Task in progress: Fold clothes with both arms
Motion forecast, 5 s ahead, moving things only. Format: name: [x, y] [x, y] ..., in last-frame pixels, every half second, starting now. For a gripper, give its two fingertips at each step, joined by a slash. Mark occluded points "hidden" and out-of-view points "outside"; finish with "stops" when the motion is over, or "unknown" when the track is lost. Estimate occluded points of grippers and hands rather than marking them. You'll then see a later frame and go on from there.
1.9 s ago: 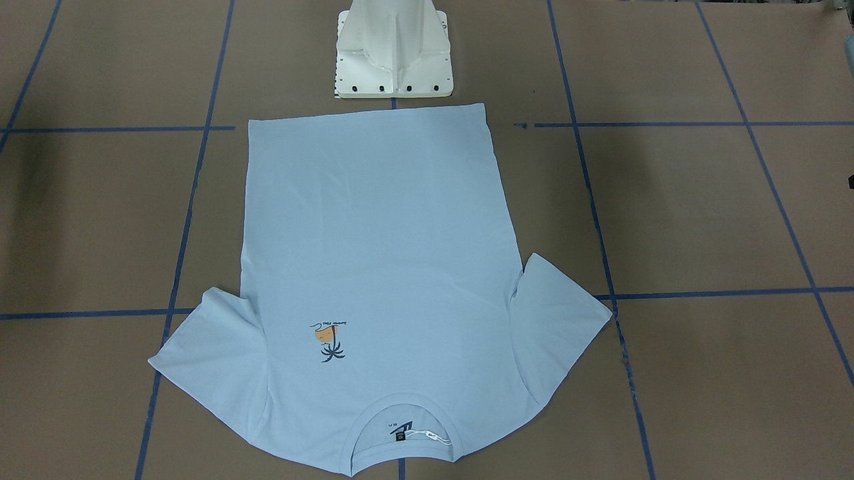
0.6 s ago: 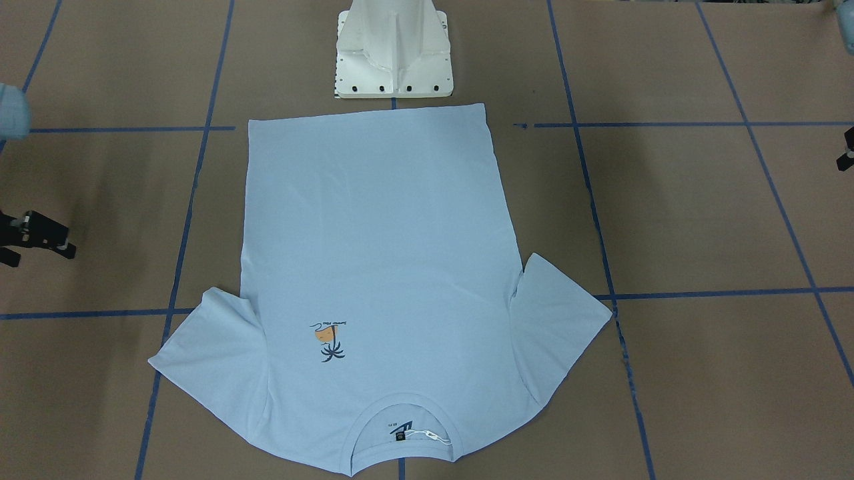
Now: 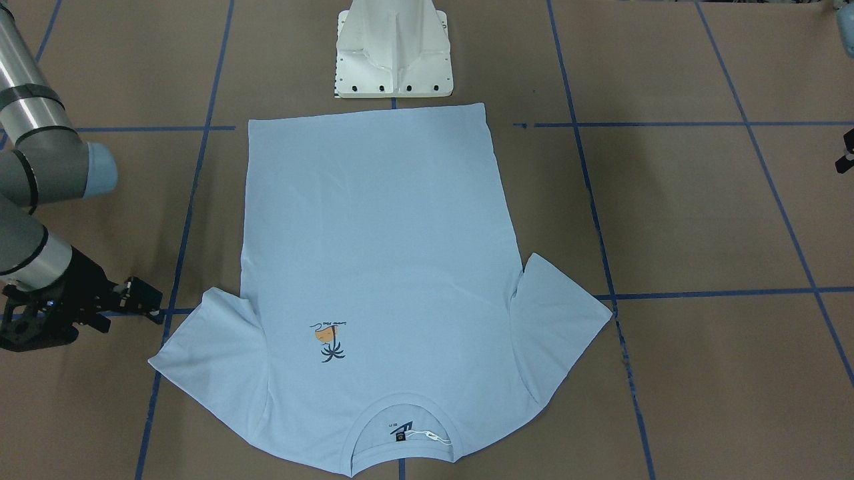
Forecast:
robot's left gripper: outside/[839, 170] outside/[839, 171] outside/[839, 171] outside/[839, 171] outside/[837, 171] outside/[835, 173] outside/[829, 177] [783, 228]/[733, 214] [659, 284]/[613, 280] [636, 314]/[594, 315] [624, 319]/[589, 319]
robot's right gripper: [166, 326]/[116, 334] [178, 353]/[132, 359] [180, 355]/[142, 360] [159, 357]/[155, 357] [190, 355]/[190, 355] [311, 335]/[311, 335] [343, 336]/[329, 337] [335, 310]/[291, 314] [255, 299]/[209, 303] [188, 289]/[143, 296] [181, 290]/[135, 297]

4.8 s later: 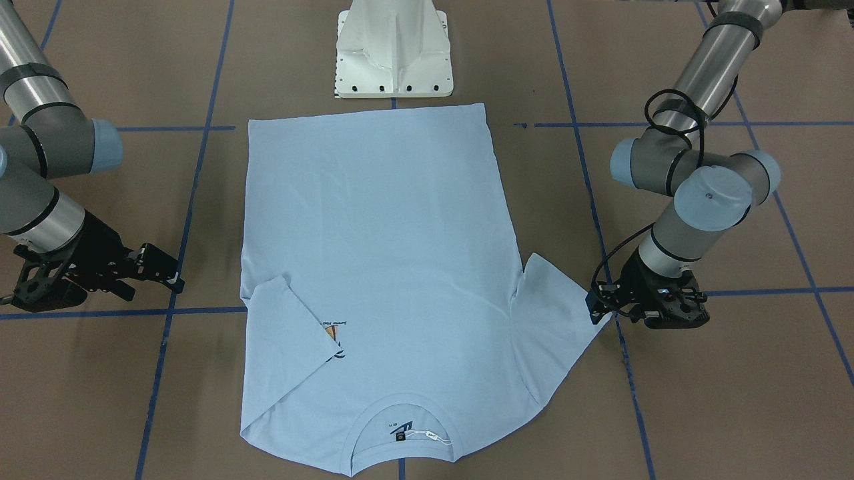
robot's left gripper: [630, 320]/[593, 320] [616, 319]/[588, 319] [604, 317]/[590, 317] [597, 316]/[596, 316] [588, 316]/[587, 316] [538, 304]/[537, 304] [481, 307]/[481, 307] [461, 325]/[461, 325] [464, 315]/[442, 316] [493, 242]/[452, 237] [506, 212]/[466, 205]
robot's right gripper: [181, 289]/[136, 297] [181, 290]/[136, 297] [181, 290]/[136, 297] [181, 290]/[136, 297] [181, 289]/[136, 297] [181, 289]/[136, 297] [181, 291]/[135, 298] [183, 292]/[138, 299] [194, 288]/[149, 295] [255, 230]/[216, 231] [270, 157]/[235, 155]

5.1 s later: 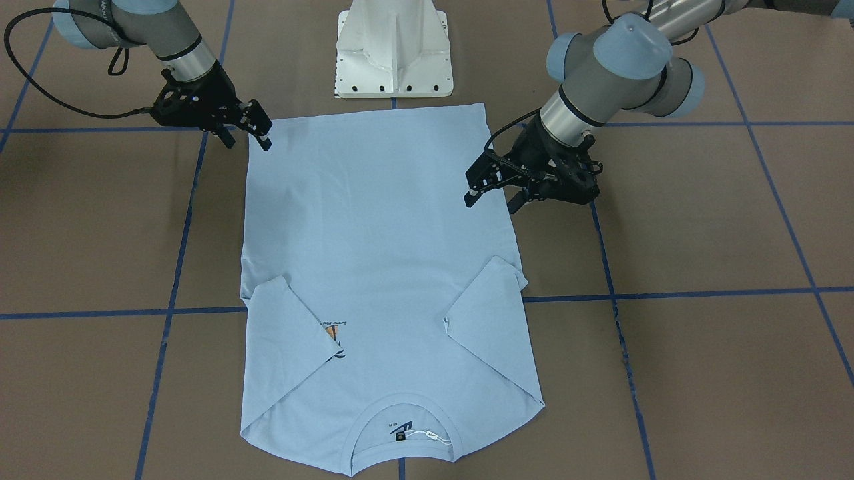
robot's left gripper: [507, 212]/[467, 205] [511, 213]/[472, 207] [512, 213]/[473, 207] [513, 213]/[474, 207] [513, 214]/[474, 209] [511, 212]/[472, 207] [473, 178]/[437, 175] [481, 129]/[446, 131] [482, 112]/[452, 115] [491, 110]/[466, 114] [491, 106]/[468, 111]
robot's right gripper: [268, 150]/[234, 148] [266, 135]/[234, 129] [273, 125]/[246, 120] [270, 124]/[244, 118] [267, 125]/[247, 120] [257, 123]/[256, 123] [253, 119]/[253, 119] [255, 109]/[255, 109] [258, 99]/[257, 99] stops

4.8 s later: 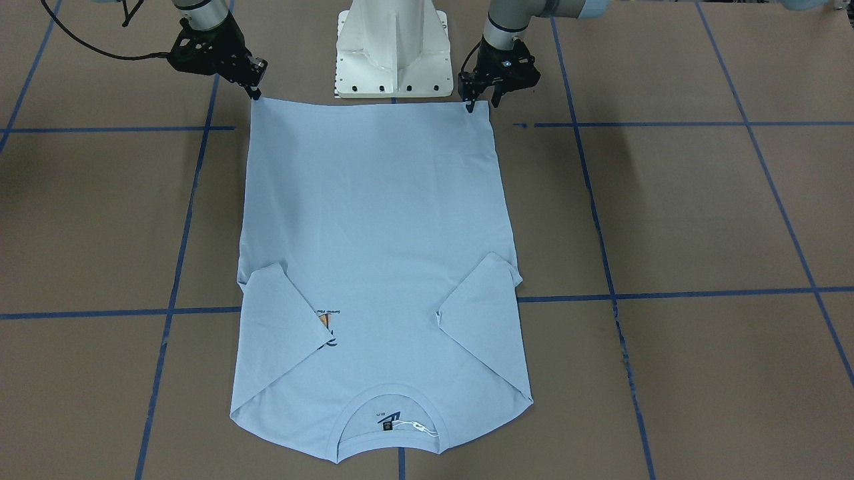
light blue T-shirt: [379, 277] [379, 273] [380, 268] [381, 279] [382, 304] [382, 321] [382, 328] stops
robot's left gripper: [493, 107]/[468, 112] [482, 106]/[474, 108] [471, 84]/[470, 84] [476, 96]/[475, 96] [502, 204]/[502, 204] [522, 293]/[522, 293] [532, 341]/[532, 341] [536, 360]/[536, 361] [540, 363]/[536, 365] [546, 363]/[527, 366] [549, 352]/[530, 355]
robot's right gripper: [258, 99]/[258, 99] [258, 98]/[258, 98] [259, 91]/[258, 91] [241, 112]/[240, 112] [234, 216]/[234, 216] [222, 328]/[221, 328] [227, 371]/[226, 371] [225, 380]/[224, 379] [234, 382]/[230, 381] [241, 338]/[224, 331] [249, 275]/[229, 263]

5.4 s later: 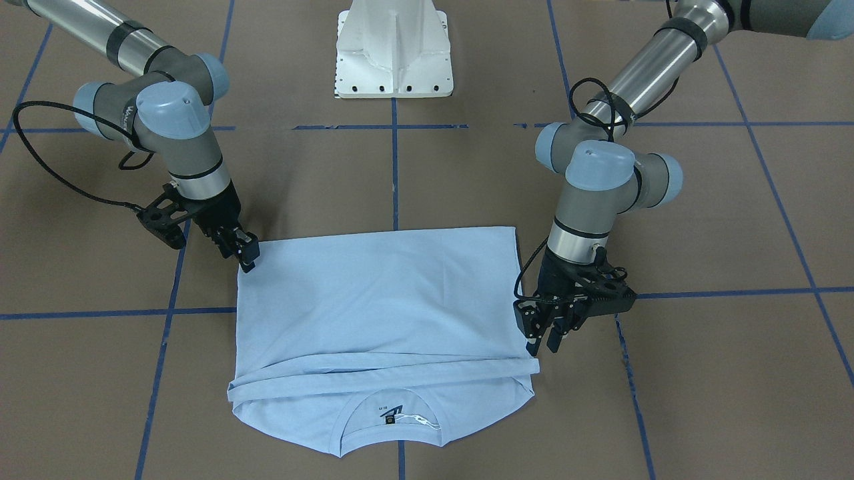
light blue T-shirt: [382, 335] [382, 335] [376, 327] [359, 304] [343, 281] [324, 236] [304, 187] [303, 184] [303, 184] [304, 185] [325, 210]
robot's left gripper: [550, 351]/[531, 354] [548, 349]/[529, 353] [549, 349]/[529, 353] [548, 349]/[529, 352] [540, 337]/[521, 338] [516, 285]/[493, 284] [494, 232]/[468, 231] [460, 179]/[435, 182] [454, 185]/[434, 189] [448, 191]/[446, 192] [472, 227]/[472, 227]
robot's right gripper: [250, 269]/[231, 256] [251, 262]/[233, 249] [245, 250]/[240, 246] [244, 240]/[244, 240] [231, 174]/[231, 174] [257, 57]/[257, 57] [270, 56]/[255, 52] [259, 102]/[227, 92] [246, 136]/[213, 126] stops

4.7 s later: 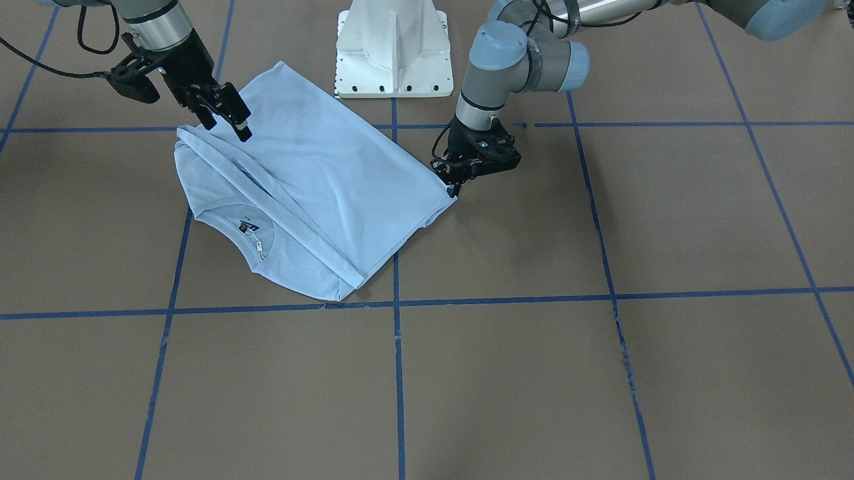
light blue T-shirt: [304, 185] [338, 225] [370, 262] [374, 269] [377, 276] [378, 277] [378, 277] [378, 277] [375, 276] stops
robot's left gripper: [452, 197]/[451, 197] [478, 258]/[478, 258] [472, 368]/[471, 368] [465, 390]/[463, 391] [473, 339]/[448, 346] [499, 290]/[474, 295] [500, 287]/[475, 291] [497, 284]/[472, 288] [495, 283]/[470, 287] [492, 279]/[467, 283] [490, 275]/[464, 278]
robot's right gripper: [247, 140]/[215, 129] [251, 141]/[218, 130] [260, 141]/[227, 131] [285, 153]/[252, 144] [328, 159]/[293, 152] [350, 172]/[307, 170] [355, 177]/[311, 182] [350, 172]/[307, 180] [335, 176]/[293, 184] [277, 174]/[233, 185] [240, 180]/[193, 193]

